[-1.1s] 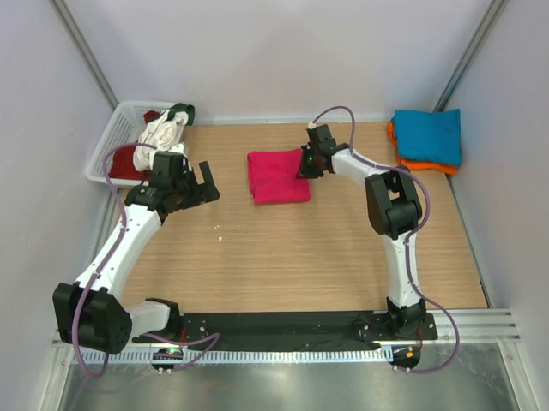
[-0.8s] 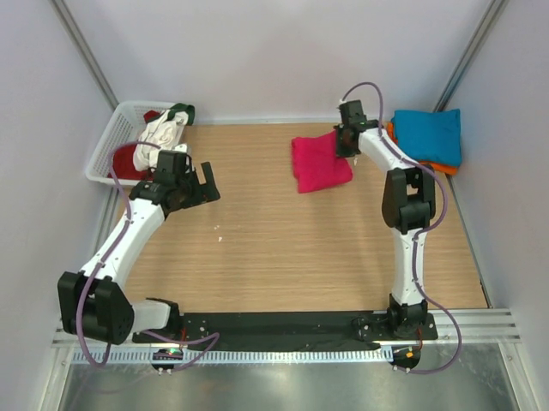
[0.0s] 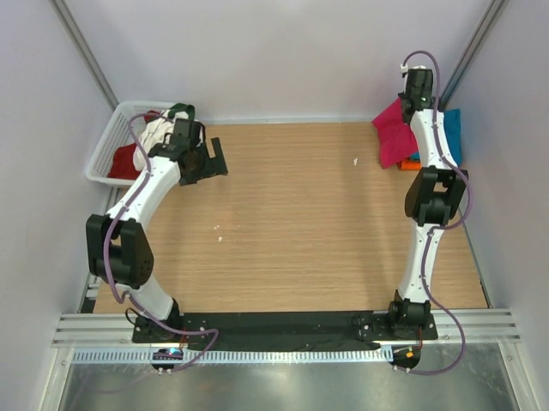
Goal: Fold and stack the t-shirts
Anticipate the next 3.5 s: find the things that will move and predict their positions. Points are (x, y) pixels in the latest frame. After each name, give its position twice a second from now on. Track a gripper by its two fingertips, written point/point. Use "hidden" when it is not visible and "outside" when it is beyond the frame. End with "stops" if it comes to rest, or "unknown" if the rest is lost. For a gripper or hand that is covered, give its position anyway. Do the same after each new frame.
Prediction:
folded pink t-shirt: (398, 133) (405, 131) (416, 126) (424, 127) (431, 133) stops
robot's left gripper: (198, 181)/(225, 173) (203, 170)/(229, 161) (202, 166)/(229, 157) (203, 166)/(230, 156) (205, 162)/(232, 153) (187, 136)/(214, 122) (154, 176)/(181, 161) (156, 203)/(183, 190)
robot's right gripper: (416, 119)/(417, 119) (428, 118)/(429, 118) (447, 114)/(447, 114) (458, 121)/(459, 121) (441, 117)/(472, 116) (425, 92)/(455, 101) (403, 155)/(428, 170) (392, 191)/(412, 209)

